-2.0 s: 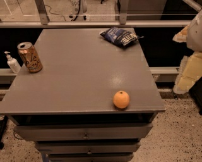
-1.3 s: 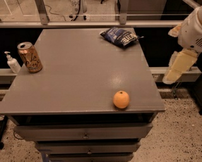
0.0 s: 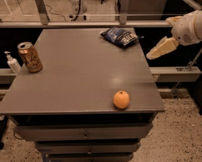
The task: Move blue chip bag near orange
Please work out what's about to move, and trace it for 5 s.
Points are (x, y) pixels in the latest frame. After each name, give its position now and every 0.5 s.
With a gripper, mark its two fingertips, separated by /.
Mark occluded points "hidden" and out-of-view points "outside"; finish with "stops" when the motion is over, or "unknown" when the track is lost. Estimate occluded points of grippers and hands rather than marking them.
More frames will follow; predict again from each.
robot gripper: (148, 56)/(167, 20) (146, 55)/(165, 23) (143, 53)/(163, 25) (134, 51)/(156, 28) (121, 48)/(143, 30) (117, 48)/(138, 30) (116, 47)/(137, 29) (120, 43)/(133, 31) (126, 38)/(130, 34) (127, 38)/(130, 35) (128, 38)/(131, 35)

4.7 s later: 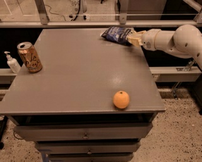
blue chip bag: (120, 36) (120, 36) (120, 36) (120, 35) (120, 35) (120, 35) (120, 35) (115, 34) stops
robot gripper: (128, 38)/(130, 35) (129, 38)/(132, 36) (132, 40)/(134, 37) (128, 46)/(142, 34) (125, 49)/(149, 31) (123, 48)/(144, 32) (120, 47)/(139, 34) (123, 43)/(132, 36) (129, 38)/(131, 35) (129, 34)/(131, 31) (130, 32)/(131, 30)

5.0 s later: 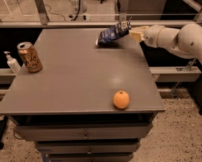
blue chip bag: (114, 33) (113, 39) (116, 46) (116, 57) (110, 65) (107, 68) (107, 70) (111, 70) (114, 71) (116, 72) (117, 75)
robot gripper: (130, 32)/(131, 30) (131, 36)/(132, 33) (135, 39)/(137, 36) (138, 52)/(140, 48) (133, 65)/(134, 60) (128, 72)/(130, 68) (129, 76)/(131, 72) (135, 76)/(136, 72) (138, 77)/(140, 72) (141, 80)/(143, 71) (146, 89)/(145, 67)

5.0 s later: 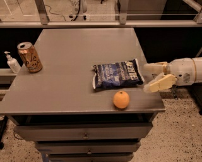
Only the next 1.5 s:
robot gripper: (146, 89)/(145, 67) (150, 85)/(155, 59) (158, 69)/(170, 42) (164, 58)/(180, 30)

